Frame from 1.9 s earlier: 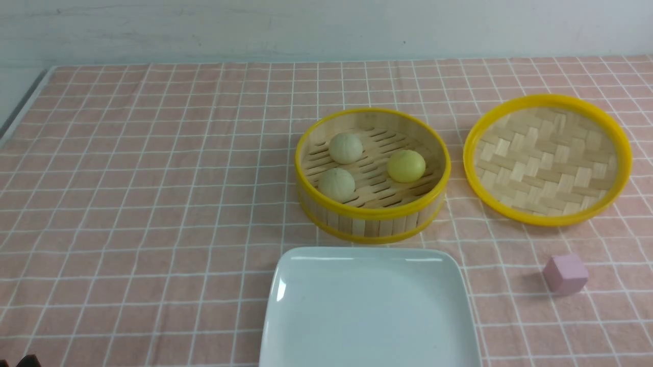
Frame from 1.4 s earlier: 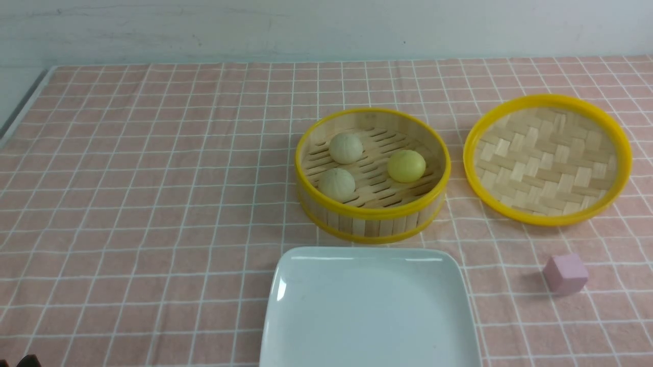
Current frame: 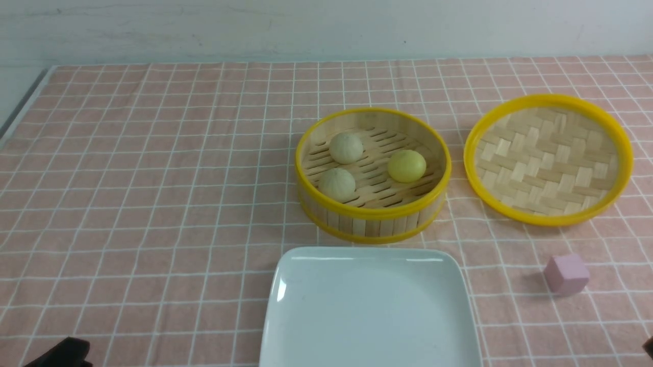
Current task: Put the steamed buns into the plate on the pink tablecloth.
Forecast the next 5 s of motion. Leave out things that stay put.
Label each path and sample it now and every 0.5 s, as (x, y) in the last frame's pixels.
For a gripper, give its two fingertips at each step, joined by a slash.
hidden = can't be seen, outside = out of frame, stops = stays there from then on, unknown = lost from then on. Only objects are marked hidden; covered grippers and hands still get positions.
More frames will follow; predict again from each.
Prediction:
yellow steamed bun: (406, 166) (406, 166) (406, 166) (410, 168) (417, 223) (424, 277) (426, 311) (423, 315) stops
white steamed bun: (337, 185) (337, 185) (337, 185) (337, 185) (337, 185) (337, 185) (337, 185) (337, 185) (337, 185) (337, 185) (335, 204)
robot's left gripper: outside/(78, 348) (35, 326)/(35, 326) (36, 316)/(36, 316) (43, 316)/(46, 315) (42, 315)/(47, 313) (41, 317)/(48, 314) (42, 319)/(53, 314) (136, 322)/(136, 322) (310, 211)/(315, 210) (332, 158)/(360, 158) (331, 162)/(332, 163)
robot's right gripper: (649, 345)/outside outside (444, 219)/(453, 217) (390, 172)/(408, 165) (414, 123)/(415, 122) (433, 269)/(436, 267) (408, 293)/(444, 275) (615, 294)/(616, 294) outside outside outside

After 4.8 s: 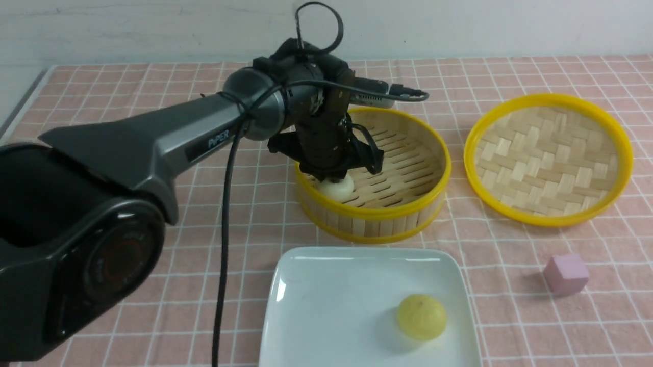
white steamed bun: (337, 185) (334, 233) (331, 281) (330, 301) (330, 301) (330, 301) (330, 301) hidden hidden (330, 301) (330, 301)
white steamed bun: hidden hidden hidden hidden (347, 148) (344, 125) (326, 19) hidden hidden (329, 365) (329, 365)
robot's left gripper: (329, 178)/(336, 180) (305, 115)/(308, 115) (324, 284)/(336, 284) (326, 190)/(351, 189) (336, 123)/(355, 121) (342, 143)/(344, 143) (336, 13)/(339, 13) outside (330, 358)/(342, 359) (304, 317)/(346, 321) (302, 301)/(338, 305)
robot's right gripper: outside outside outside outside outside outside outside (652, 357)/outside (652, 358)/outside outside outside

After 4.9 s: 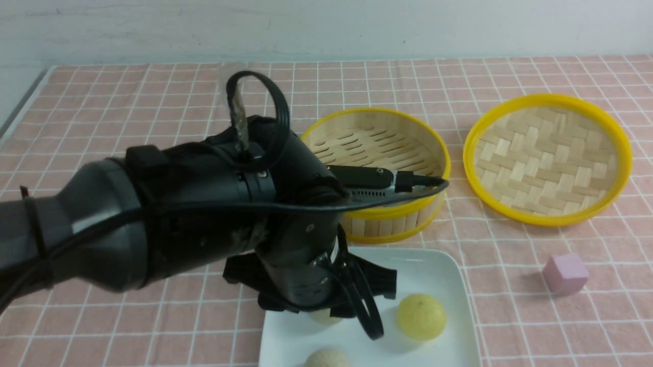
robot's left gripper: (302, 302)/(340, 306) (307, 299)/(333, 302) (312, 298)/(328, 300) (312, 291)/(312, 291) (267, 206)/(268, 206) (47, 217)/(49, 217) (110, 277)/(112, 277) (98, 302)/(101, 303) (25, 325)/(31, 326) outside outside

